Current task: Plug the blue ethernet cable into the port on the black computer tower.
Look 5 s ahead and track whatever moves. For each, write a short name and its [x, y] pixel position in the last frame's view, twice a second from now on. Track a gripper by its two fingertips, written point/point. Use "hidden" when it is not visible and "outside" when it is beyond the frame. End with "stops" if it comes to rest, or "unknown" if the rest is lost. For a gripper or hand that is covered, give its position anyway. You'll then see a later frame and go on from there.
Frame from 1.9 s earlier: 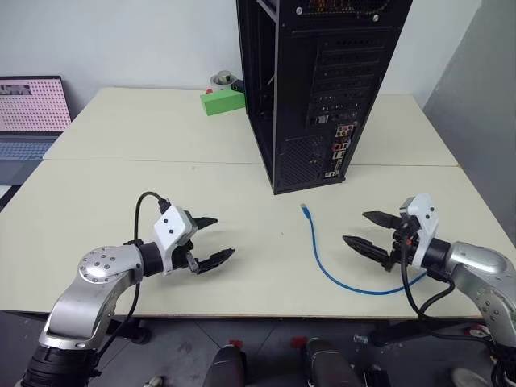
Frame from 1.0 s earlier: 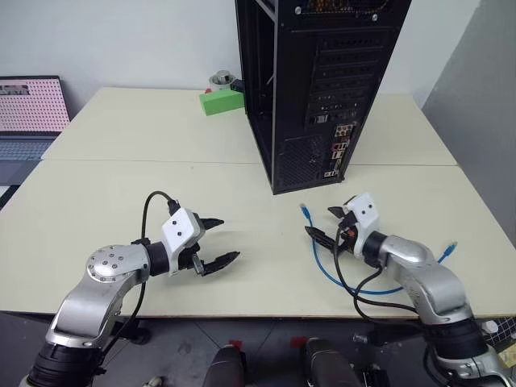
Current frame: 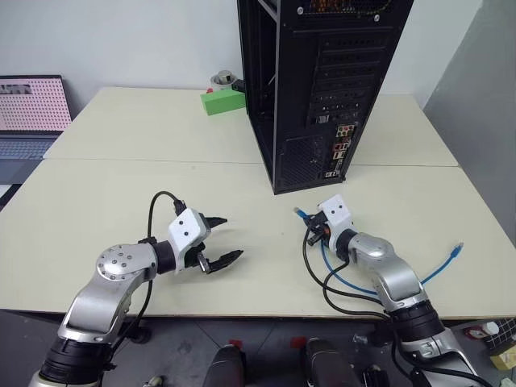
blue ethernet cable: [373, 293] [366, 296] [364, 298] [363, 295] [366, 296] [369, 297] [371, 297] [369, 295] [369, 295] [379, 289] [391, 267]
left gripper: [228, 220]/[244, 251] [243, 222]/[252, 256] [260, 229]/[264, 258] [261, 241]/[263, 248] [266, 238]/[265, 247] [270, 235]/[267, 245] [273, 231]/[269, 241] [273, 229]/[269, 239] [275, 226]/[271, 239] [261, 214]/[272, 239] [277, 186]/[300, 204]
right gripper: [306, 216]/[303, 219] [282, 231]/[281, 237] [274, 242]/[272, 248] [272, 241]/[271, 248] [276, 238]/[272, 250] [280, 235]/[273, 252] [282, 233]/[273, 252] [280, 234]/[275, 245] [280, 235]/[277, 240] [302, 210]/[300, 214] [342, 165]/[339, 169]

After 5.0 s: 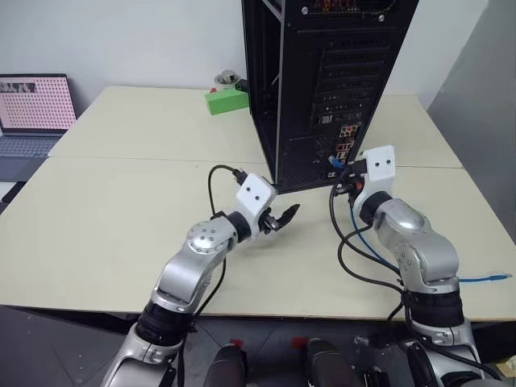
blue ethernet cable: [391, 267] [392, 261] [391, 256] [390, 256] [389, 256] [387, 256] [386, 255] [385, 254] [385, 255] [384, 254] [381, 251]
right gripper: [342, 165]/[339, 169] [351, 155]/[348, 160] [350, 152]/[347, 157] [350, 152]/[347, 157] [352, 152]/[348, 156] [349, 151]/[346, 156] [347, 151]/[344, 156] [346, 151]/[343, 156] [345, 152]/[341, 157] [343, 151]/[340, 156] [340, 149]/[337, 153]

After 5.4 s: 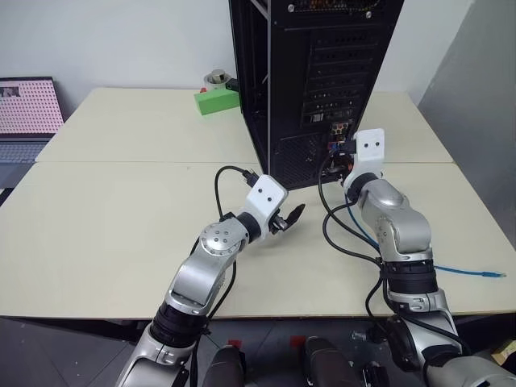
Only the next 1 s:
left gripper: [281, 186]/[306, 203] [281, 186]/[306, 203] [264, 175]/[284, 194]
right gripper: [338, 147]/[335, 152] [341, 146]/[331, 155] [359, 155]/[333, 169]

